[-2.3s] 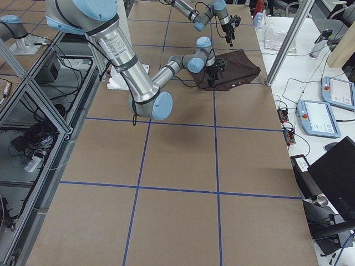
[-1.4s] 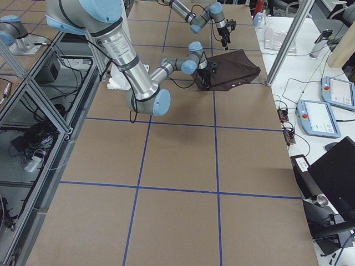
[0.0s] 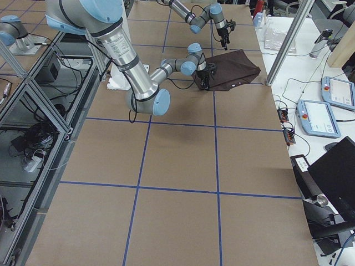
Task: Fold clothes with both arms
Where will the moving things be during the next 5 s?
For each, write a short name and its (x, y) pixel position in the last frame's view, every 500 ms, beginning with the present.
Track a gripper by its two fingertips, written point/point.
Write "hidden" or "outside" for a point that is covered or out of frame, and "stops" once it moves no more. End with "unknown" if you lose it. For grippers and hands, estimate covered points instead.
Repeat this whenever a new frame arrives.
dark brown shirt: (226, 70) (226, 70) (218, 74) (207, 78) (198, 80) (194, 81) stops
robot's left gripper: (228, 45)/(226, 51) (228, 45)/(226, 51) (227, 45)/(224, 51) (220, 46)/(218, 50) stops
robot's right gripper: (208, 89)/(208, 90) (208, 89)/(207, 89) (195, 85)/(195, 85) (175, 88)/(175, 88) (166, 89)/(166, 90) (166, 88)/(165, 93) (161, 83)/(161, 92) (159, 85)/(160, 90) (161, 88)/(161, 88) (161, 92)/(161, 92) (159, 94)/(159, 96)

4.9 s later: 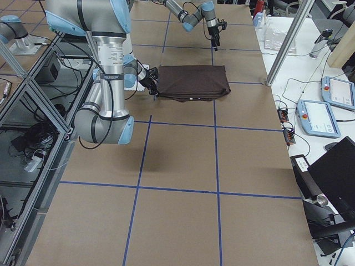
robot's left gripper: (218, 47)/(216, 52) (218, 48)/(215, 52) (217, 48)/(215, 53) (216, 49)/(214, 54) (216, 49)/(214, 54) (214, 51)/(212, 55) (199, 57)/(198, 60) (172, 62)/(173, 64) (163, 65)/(164, 67) (161, 66)/(162, 68) (160, 67)/(161, 69)
robot's right gripper: (159, 95)/(159, 96) (159, 90)/(160, 97) (167, 90)/(169, 98) (169, 92)/(170, 100) (171, 97)/(173, 104) (175, 98)/(176, 105) (176, 90)/(175, 100) (177, 85)/(174, 97) stops

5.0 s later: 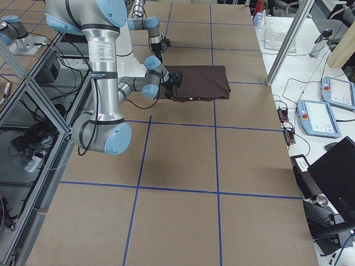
robot's right gripper: (178, 86)/(175, 98) (178, 86)/(175, 98) (178, 86)/(175, 98) (178, 86)/(175, 98) (179, 86)/(175, 97) (177, 83)/(172, 92) (170, 86)/(164, 94) (165, 86)/(160, 94) (164, 89)/(159, 95) (164, 90)/(159, 96) (163, 91)/(161, 94)

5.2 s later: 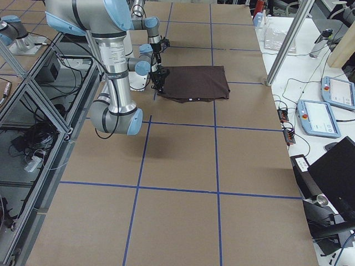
dark brown shirt: (193, 83) (194, 83) (191, 81) (189, 80) (186, 79) (189, 79) (192, 80) stops
robot's left gripper: (159, 68)/(160, 68) (160, 68)/(160, 68) (156, 54)/(156, 54) (155, 44)/(155, 44) (175, 50)/(175, 50) (192, 53)/(192, 53) (199, 57)/(199, 57) (200, 60)/(200, 60) (200, 55)/(200, 61) stops
robot's right gripper: (162, 93)/(162, 93) (163, 91)/(163, 92) (163, 78)/(163, 79) (158, 69)/(157, 69) (174, 70)/(173, 70) (196, 77)/(196, 77) (202, 83)/(202, 84) (204, 85)/(203, 86) (204, 76)/(201, 83) (197, 76)/(196, 85) (209, 88)/(208, 95)

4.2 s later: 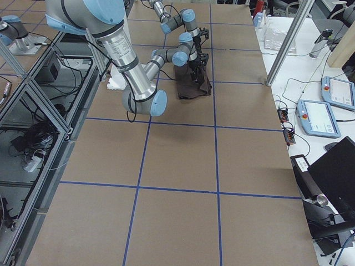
robot's left gripper: (200, 55)/(200, 61) (200, 55)/(200, 61) (200, 55)/(200, 61) (199, 57)/(199, 63) (196, 63)/(195, 69) (201, 64)/(201, 70) (213, 58)/(214, 65) (217, 58)/(218, 64) (213, 66)/(215, 68) (212, 66)/(213, 69) (210, 65)/(212, 68)
robot's right gripper: (200, 74)/(197, 83) (199, 80)/(198, 88) (218, 92)/(217, 99) (229, 89)/(228, 98) (229, 89)/(228, 98) (228, 90)/(227, 99) (228, 90)/(227, 99) (227, 90)/(226, 99) (227, 91)/(226, 99) (226, 92)/(225, 101) (226, 93)/(224, 102)

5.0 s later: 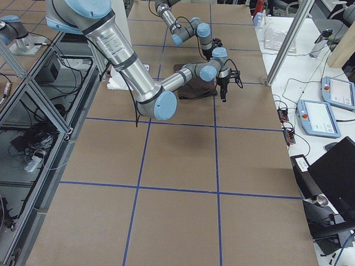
robot's left gripper: (209, 65)/(211, 68) (207, 66)/(209, 70) (206, 68)/(207, 69) (207, 67)/(207, 67) (210, 63)/(210, 64) (210, 56)/(211, 63) (205, 61)/(206, 69) (205, 62)/(207, 70) (211, 59)/(212, 67) (214, 56)/(215, 64) (209, 52)/(208, 58)

